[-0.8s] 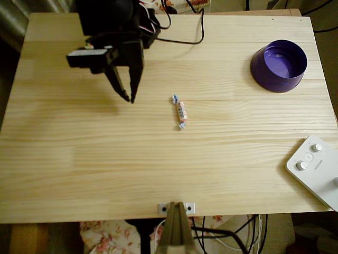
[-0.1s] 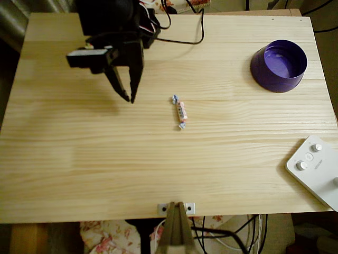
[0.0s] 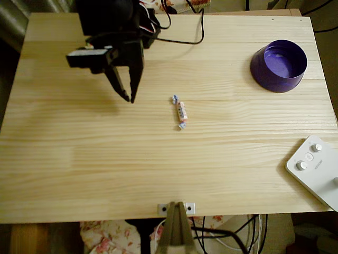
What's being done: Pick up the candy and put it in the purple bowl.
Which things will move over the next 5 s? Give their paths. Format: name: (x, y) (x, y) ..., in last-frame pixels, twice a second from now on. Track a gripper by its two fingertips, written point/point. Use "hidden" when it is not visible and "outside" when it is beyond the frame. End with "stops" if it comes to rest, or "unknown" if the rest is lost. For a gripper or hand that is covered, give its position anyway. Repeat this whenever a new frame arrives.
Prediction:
wrapped candy: (181, 112) (181, 112) (181, 112) (181, 112) (181, 112) (181, 112) (181, 112) (181, 112) (182, 112) (188, 111) (209, 96)
gripper: (132, 102)/(132, 102) (132, 102)/(131, 102) (131, 102)/(130, 102) (132, 103)/(131, 103) (132, 103)/(132, 103) (136, 99)/(135, 99) (169, 91)/(156, 94) (197, 98)/(180, 104) (193, 104)/(176, 110) (197, 110)/(191, 112) (202, 106)/(197, 108)

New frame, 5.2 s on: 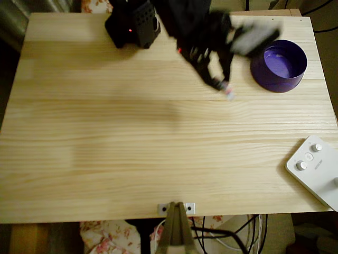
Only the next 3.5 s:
wrapped candy: (222, 86) (290, 34) (295, 37) (285, 56) (281, 65) stops
gripper: (226, 86)/(221, 90) (293, 33)/(290, 39) (301, 32)/(299, 38) (302, 37)/(296, 56) (252, 70)/(251, 71) (140, 99)/(140, 99) (134, 101)/(133, 101) (133, 101)/(133, 101)

